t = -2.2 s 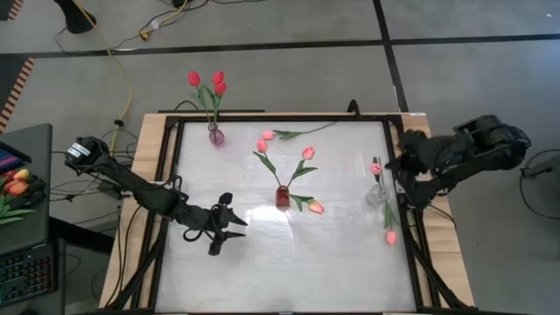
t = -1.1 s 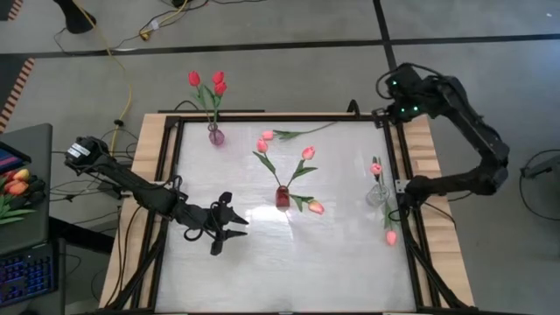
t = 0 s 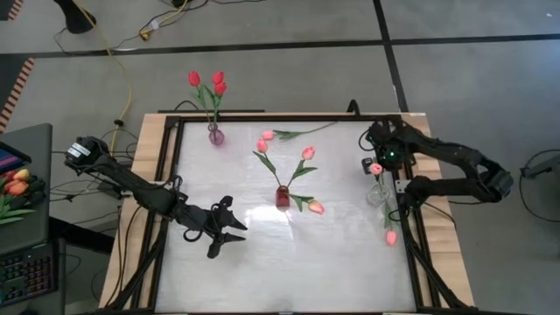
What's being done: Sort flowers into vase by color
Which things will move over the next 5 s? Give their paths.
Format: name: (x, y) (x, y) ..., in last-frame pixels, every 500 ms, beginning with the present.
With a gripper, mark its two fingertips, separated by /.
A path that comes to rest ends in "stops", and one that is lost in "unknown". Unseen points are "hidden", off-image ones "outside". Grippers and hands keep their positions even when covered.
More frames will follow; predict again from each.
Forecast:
pink tulip with long stem: (388, 215) (388, 215) (389, 215) (389, 208) (382, 177) (378, 150) (369, 132) (360, 124) (349, 125) (341, 128) (341, 137)
robot's left gripper: (247, 230)/(246, 239) (247, 231)/(246, 239) (247, 231)/(246, 239) (247, 231)/(245, 240) (247, 231)/(245, 240) (247, 230)/(245, 239) (251, 232)/(249, 241) (256, 202)/(255, 212) (269, 138)/(270, 147) (286, 98)/(285, 103) (290, 87)/(286, 92)
robot's right gripper: (378, 171)/(386, 170) (374, 180)/(385, 179) (376, 186)/(384, 185) (377, 179)/(377, 179) (370, 147)/(370, 147) (371, 122)/(371, 122) (364, 96)/(364, 96) (359, 101)/(360, 101) (350, 101)/(350, 101) (346, 101)/(346, 101) (346, 112)/(346, 112)

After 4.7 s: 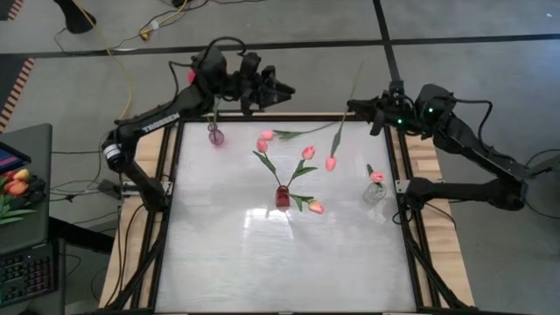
pink tulip with long stem: (339, 130) (342, 142) (344, 144) (341, 127) (337, 121) (336, 117) (336, 122) stops
robot's left gripper: (294, 92)/(291, 97) (285, 91)/(281, 96) (283, 77)/(281, 81) (311, 90)/(310, 94) (329, 106)/(327, 109) (338, 118)/(337, 123) (333, 116)/(330, 121) (335, 111)/(334, 116) (340, 114)/(339, 120) (340, 117)/(340, 123) (340, 119)/(340, 119)
robot's right gripper: (348, 102)/(348, 102) (345, 116)/(345, 116) (346, 120)/(346, 120) (352, 96)/(352, 95) (345, 94)/(346, 94) (345, 94)/(345, 94) (344, 99)/(344, 99) stops

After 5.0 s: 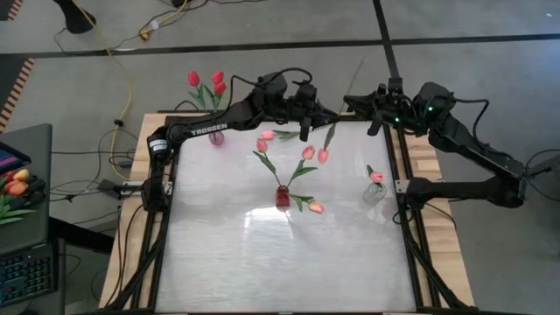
pink tulip with long stem: (336, 123) (334, 120) (331, 115) (326, 109) (326, 113) (326, 117) (327, 120) (327, 121) (334, 117) (358, 108) (406, 95)
robot's left gripper: (340, 119)/(340, 119) (340, 116)/(340, 116) (337, 106)/(337, 106) (330, 94)/(330, 94) (331, 99)/(331, 99) (333, 101)/(333, 101) (334, 106)/(334, 106) (333, 106)/(333, 106) (332, 101)/(333, 101) (326, 86)/(325, 85) (326, 89)/(325, 89)
robot's right gripper: (344, 98)/(344, 98) (344, 99)/(344, 97) (344, 103)/(345, 99) (351, 105)/(358, 89) (351, 95)/(351, 86) (340, 97)/(338, 90) (335, 96)/(333, 90) (331, 96)/(330, 94) (333, 94)/(333, 93) (369, 78)/(369, 78) (388, 110)/(389, 109)

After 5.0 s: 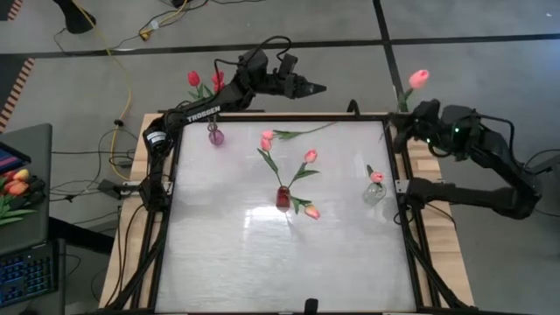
pink tulip with long stem: (406, 98) (404, 112) (403, 123) (400, 128) stops
robot's left gripper: (326, 89)/(325, 89) (326, 94)/(325, 94) (327, 94)/(325, 95) (327, 93)/(326, 94) (327, 93)/(326, 94) (327, 93)/(326, 94) (327, 95)/(326, 96) (327, 95)/(326, 96) (332, 100)/(329, 106) (323, 95)/(324, 104) (319, 100)/(320, 110)
robot's right gripper: (387, 114)/(387, 113) (394, 134)/(394, 133) (385, 151)/(385, 151) stops

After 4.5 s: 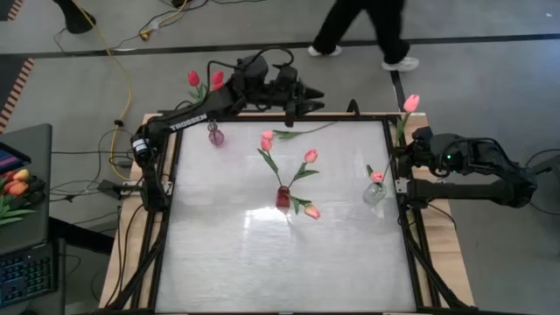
pink tulip with long stem: (401, 128) (400, 130) (399, 133) (397, 139) (396, 144) (394, 160) stops
pink tulip with short stem: (375, 179) (376, 179) (377, 180) (384, 182) (386, 183) (385, 184) (381, 184) stops
robot's left gripper: (323, 94)/(324, 103) (320, 100)/(321, 110) (307, 101)/(309, 112) (291, 96)/(295, 106) (296, 110)/(298, 121) (298, 121)/(300, 133) (298, 127)/(299, 139) (297, 134)/(297, 146) (288, 112)/(291, 123) (287, 94)/(293, 101) (300, 102)/(306, 109)
robot's right gripper: (387, 150)/(388, 149) (385, 152)/(386, 152) (385, 153)/(385, 153) (383, 161)/(384, 160) (384, 164)/(385, 163) (379, 176)/(380, 175) (382, 181)/(385, 174) (401, 177)/(403, 171) (405, 162)/(408, 156) (406, 157)/(409, 152) (406, 157)/(409, 152)

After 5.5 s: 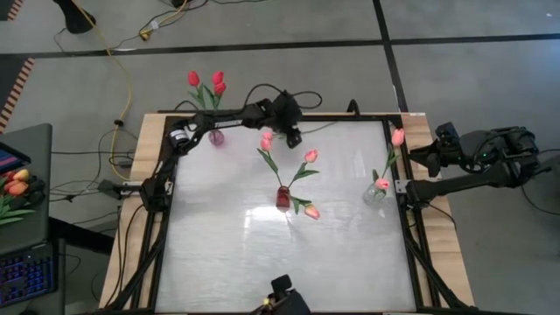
pink tulip with long stem: (291, 133) (291, 133) (291, 133) (291, 135) (291, 136) (294, 126) (308, 128) (319, 129) stops
robot's left gripper: (297, 125)/(301, 132) (288, 133)/(292, 141) (276, 130)/(279, 138) (271, 132)/(273, 140) (271, 139)/(271, 140) (277, 121)/(277, 122) (277, 102)/(278, 104) (294, 102)/(294, 104) (299, 101)/(299, 103) stops
robot's right gripper: (406, 157)/(409, 153) (405, 157)/(409, 153) (405, 157)/(409, 153) (405, 157)/(409, 153) (404, 156)/(407, 151) (403, 147)/(405, 141) (433, 102)/(433, 96) (389, 115)/(392, 110) (351, 139)/(355, 134) (338, 144)/(341, 139) (331, 149)/(334, 142)

